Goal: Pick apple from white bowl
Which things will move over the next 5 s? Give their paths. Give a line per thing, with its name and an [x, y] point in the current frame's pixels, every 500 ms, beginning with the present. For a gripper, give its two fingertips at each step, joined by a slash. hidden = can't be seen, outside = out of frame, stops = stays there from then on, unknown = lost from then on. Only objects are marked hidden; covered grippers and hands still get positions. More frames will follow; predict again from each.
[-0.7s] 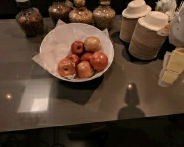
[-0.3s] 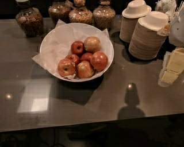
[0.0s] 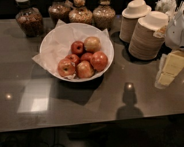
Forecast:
robot gripper: [154, 35]/[158, 87] [142, 39]/[151, 94] [138, 40]/[148, 96] [131, 38]/[140, 91] [111, 31]/[117, 79] [99, 39]/[102, 74] [95, 42]/[97, 70] [94, 43]/[96, 69] [95, 45]/[96, 70] [96, 47]/[96, 71] [96, 49]/[96, 71]

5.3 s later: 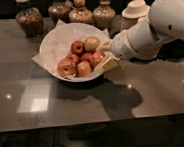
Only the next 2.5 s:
robot gripper: [96, 50]/[97, 71] [95, 52]/[98, 70] [94, 53]/[98, 69] [94, 53]/[97, 69] [93, 51]/[95, 69] [93, 49]/[94, 69]

